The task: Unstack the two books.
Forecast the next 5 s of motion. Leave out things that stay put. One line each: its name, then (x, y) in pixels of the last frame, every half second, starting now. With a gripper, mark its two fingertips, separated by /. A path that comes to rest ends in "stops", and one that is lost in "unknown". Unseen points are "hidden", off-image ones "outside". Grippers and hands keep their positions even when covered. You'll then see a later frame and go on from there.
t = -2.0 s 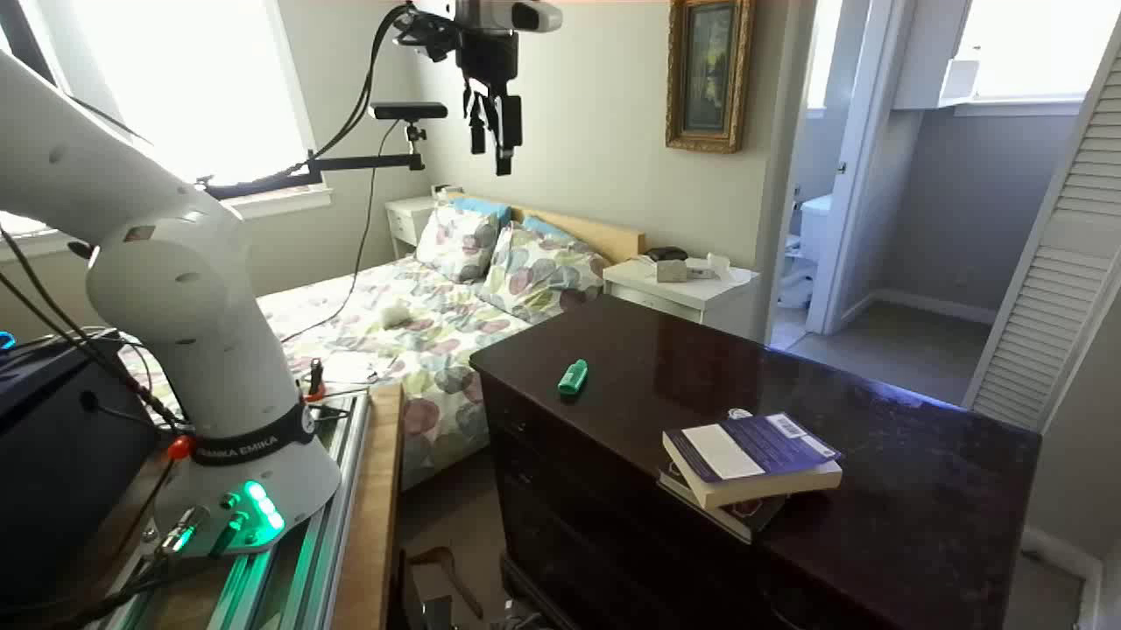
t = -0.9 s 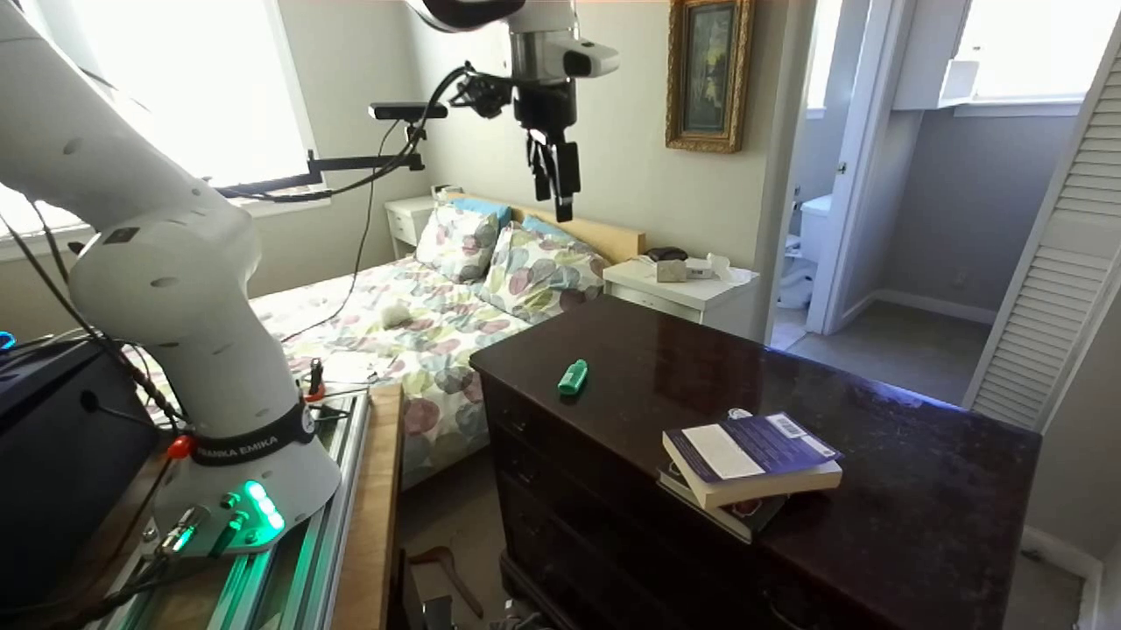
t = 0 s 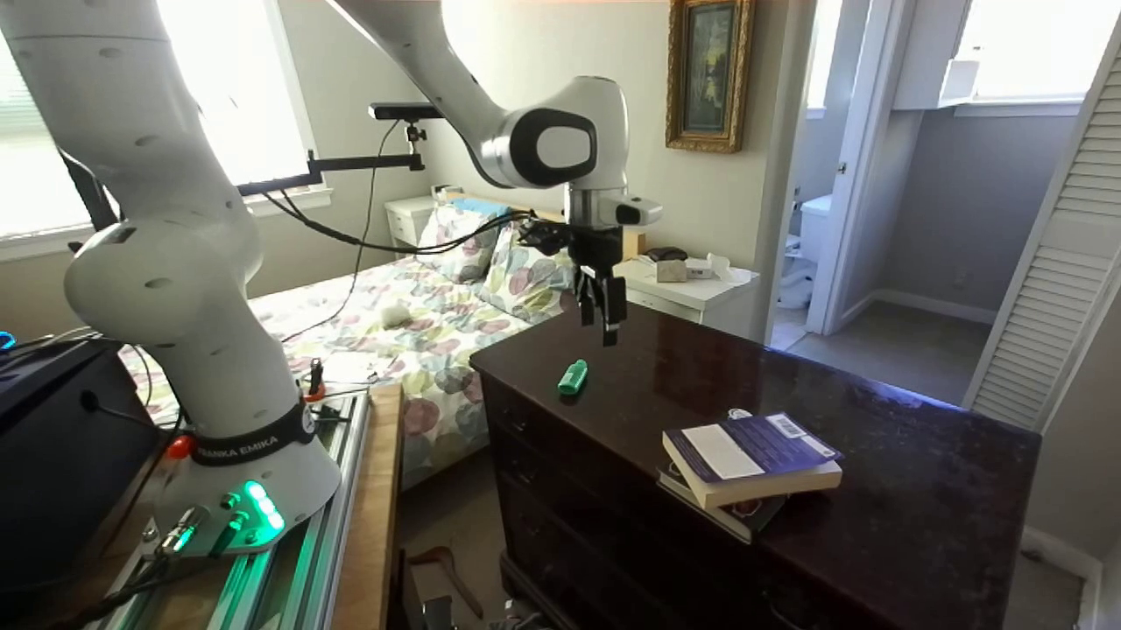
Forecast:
gripper: (610, 344)/(589, 326) (608, 354)/(588, 335) (618, 379)/(606, 356) (647, 423)/(631, 403) (676, 440)/(654, 422) (699, 455)/(675, 441) (694, 456)/(684, 450) (681, 420)/(681, 420) (697, 416)/(684, 409) (706, 433)/(676, 430) (715, 451)/(686, 458)

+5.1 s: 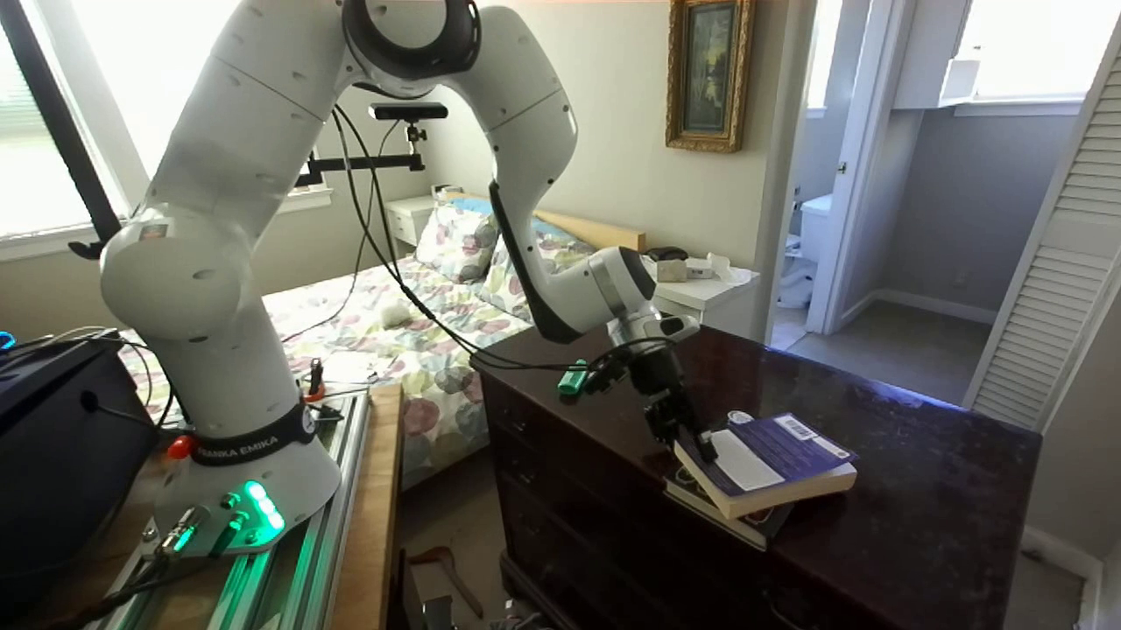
purple paperback book: (765, 462) (773, 470) (778, 464) (777, 440) (767, 429) (757, 399) (724, 360) (664, 354) (604, 348) stops
black hardcover book: (741, 478) (752, 488) (757, 480) (756, 449) (751, 441) stops
small green bottle: (573, 378) (573, 378) (573, 378) (573, 378) (573, 378) (573, 378) (566, 385) (550, 404) (534, 422) hidden hidden
gripper: (711, 457)/(687, 463) (712, 464)/(699, 469) (716, 455)/(704, 458) (724, 406)/(714, 403) (716, 391)/(710, 385) (713, 373)/(709, 367) (696, 306)/(692, 297) (638, 285)/(635, 274) (630, 351)/(628, 336) (669, 372)/(661, 337) (680, 369)/(670, 332)

